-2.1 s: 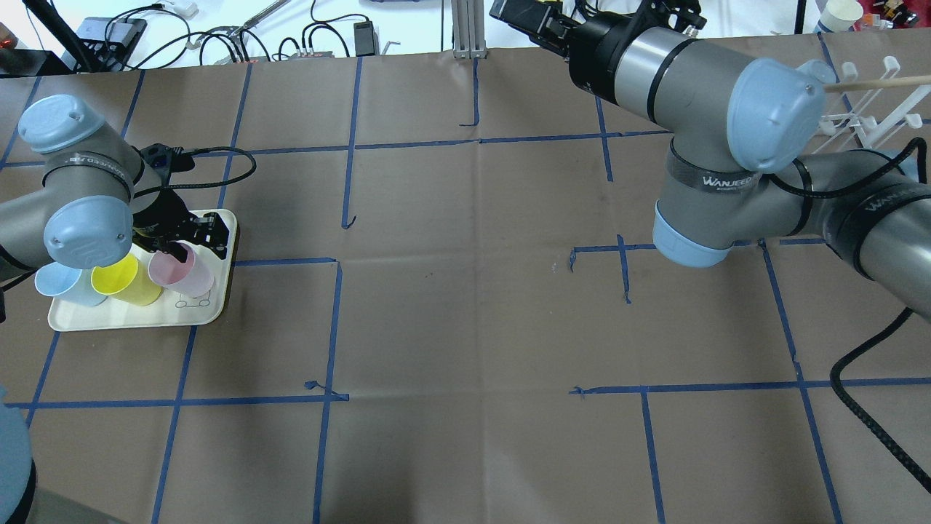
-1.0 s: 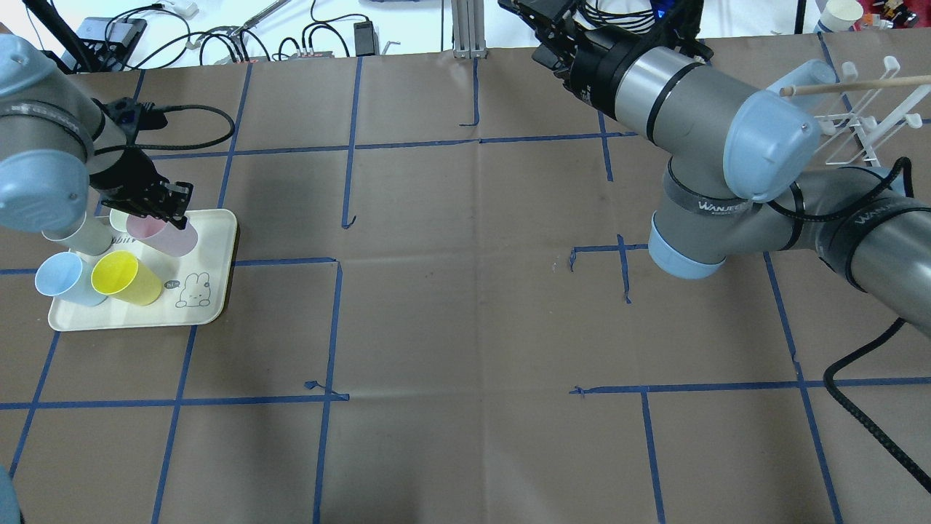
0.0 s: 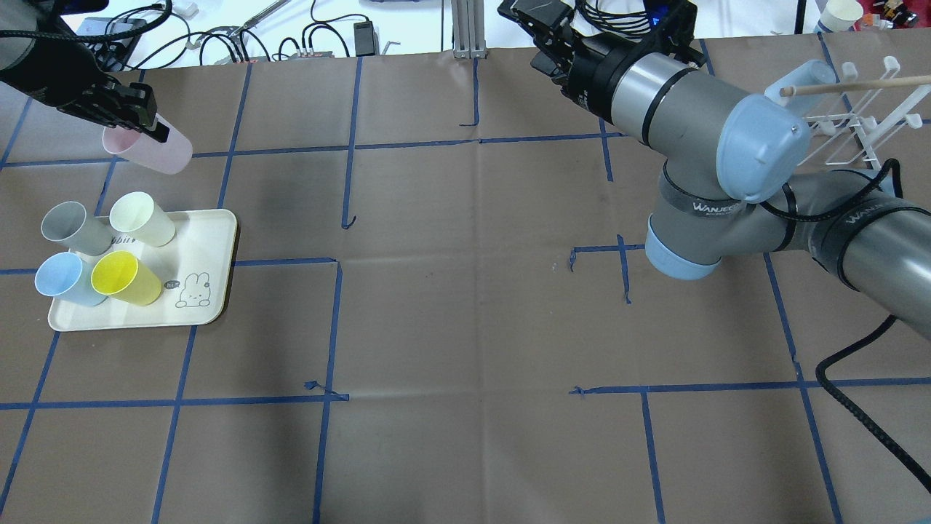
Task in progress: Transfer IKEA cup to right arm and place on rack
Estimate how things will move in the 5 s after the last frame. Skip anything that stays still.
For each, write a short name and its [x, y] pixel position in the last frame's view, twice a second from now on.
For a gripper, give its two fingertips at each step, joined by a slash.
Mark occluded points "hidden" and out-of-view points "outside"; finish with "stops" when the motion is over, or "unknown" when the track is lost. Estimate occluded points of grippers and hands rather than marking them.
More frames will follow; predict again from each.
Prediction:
pink cup: [147, 144] [190, 109] [232, 80] [270, 75] [313, 59] [354, 65] [381, 93] [403, 99] [417, 93] [420, 96] [423, 103]
robot's left gripper: [165, 135]/[167, 135] [200, 103]/[201, 103] [241, 78]/[242, 79] [274, 81]/[275, 82] [317, 72]/[318, 73] [359, 82]/[360, 84] [383, 112]/[384, 114] [403, 124]/[404, 126] [418, 118]/[419, 120] [420, 122]/[421, 124] [421, 125]/[422, 127]
robot's right gripper: [505, 6]/[533, 57] [505, 8]/[533, 59] [508, 7]/[536, 57] [509, 6]/[537, 58] outside/[532, 59] [518, 16]/[528, 72] [519, 19]/[528, 75] [524, 22]/[528, 80] [530, 27]/[529, 83] [551, 22]/[543, 81] [505, 36]/[502, 95]

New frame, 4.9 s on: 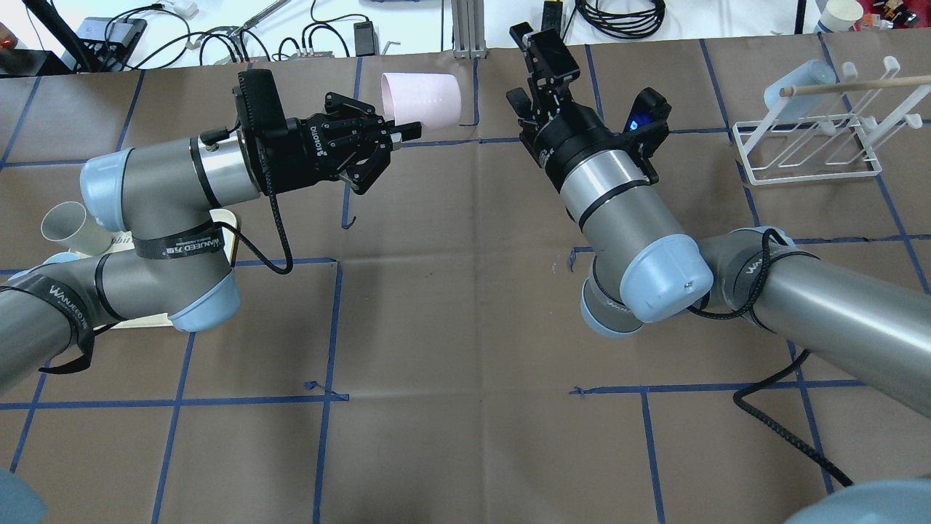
pink cup: [420, 102] [430, 105] [439, 109] [440, 109] [441, 108] [439, 106] [438, 104] stops
robot's left gripper: [421, 125]/[422, 127] [430, 128]/[431, 130] [440, 131]/[440, 132] [440, 130]/[441, 132] [440, 130]/[441, 131] [440, 128]/[440, 130] [439, 125]/[440, 127] [439, 126]/[440, 127] [439, 122]/[439, 124] stops
robot's right gripper: [520, 28]/[514, 88] [493, 54]/[492, 111] [490, 72]/[490, 126] [486, 69]/[487, 124] [466, 75]/[466, 131] [458, 67]/[459, 124] [451, 66]/[453, 123] [449, 74]/[452, 132] [449, 68]/[452, 126] [451, 52]/[451, 114] [448, 52]/[448, 114]

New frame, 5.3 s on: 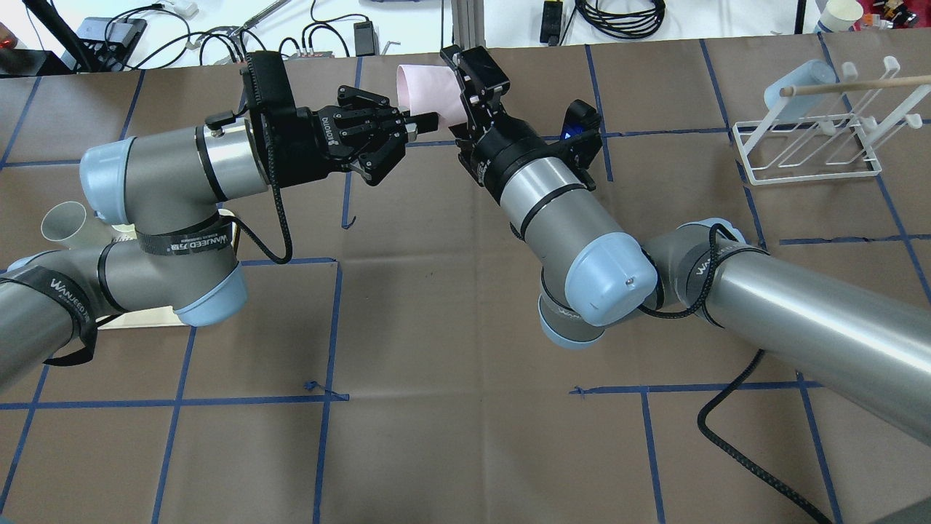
pink cup: [436, 96] [435, 94] [435, 93] [435, 94] [449, 89] [500, 71] [552, 53] [618, 40] [747, 20] [876, 0] hidden
robot's left gripper: [438, 117]/[439, 119] [438, 117]/[439, 119] [436, 114]/[438, 119] [417, 96]/[439, 136] [394, 80]/[422, 128] [353, 64]/[384, 100] [323, 71]/[359, 91] [287, 103]/[332, 111] [277, 119]/[326, 123] [265, 119]/[322, 120] [232, 158]/[296, 155]
robot's right gripper: [449, 51]/[449, 112] [447, 54]/[447, 106] [445, 57]/[445, 102] [445, 57]/[445, 102] [455, 52]/[454, 97] [505, 25]/[501, 71] [556, 10]/[569, 46] [607, 4]/[638, 22] outside outside outside

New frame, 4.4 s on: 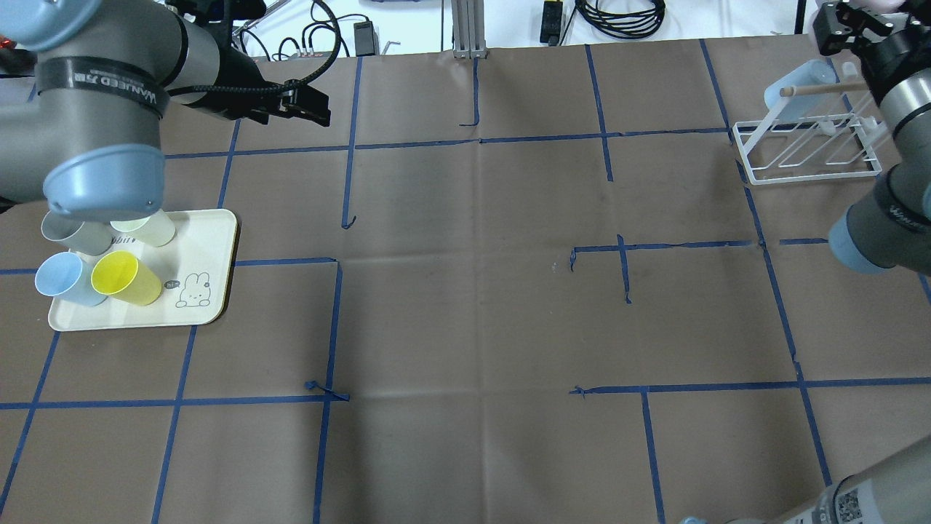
pink cup: [876, 0] hidden hidden hidden [919, 29] [899, 35] [894, 40] [893, 42] [898, 44] [899, 47] [888, 62]
robot's left gripper: [271, 119]/[326, 120] [236, 149]/[298, 147] [221, 188]/[287, 183] [203, 189]/[273, 184] [198, 194]/[269, 189] [202, 188]/[272, 182] [207, 185]/[279, 179] [206, 186]/[278, 181] [205, 186]/[277, 181] [202, 185]/[274, 181] [197, 184]/[270, 181]
robot's right gripper: outside outside outside outside outside [897, 6]/outside [888, 18]/[930, 11] [887, 21]/[929, 14] [895, 24]/outside [894, 30]/outside [891, 32]/outside

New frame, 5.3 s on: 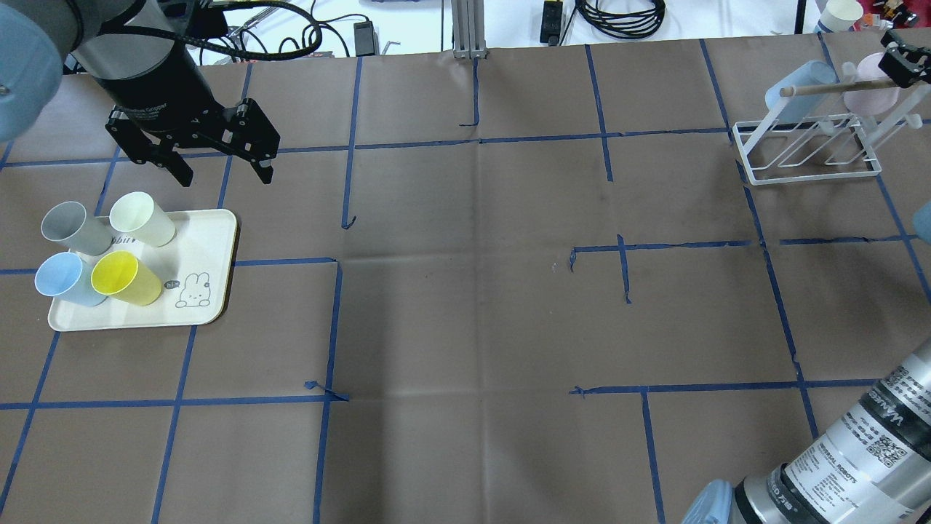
robot's right gripper: [887, 34]/outside [891, 30]/outside [913, 0]/outside outside outside [851, 24]/[911, 29] [747, 71]/[807, 76] [647, 144]/[710, 144] [611, 180]/[679, 170] [622, 209]/[697, 192] [627, 232]/[704, 218]

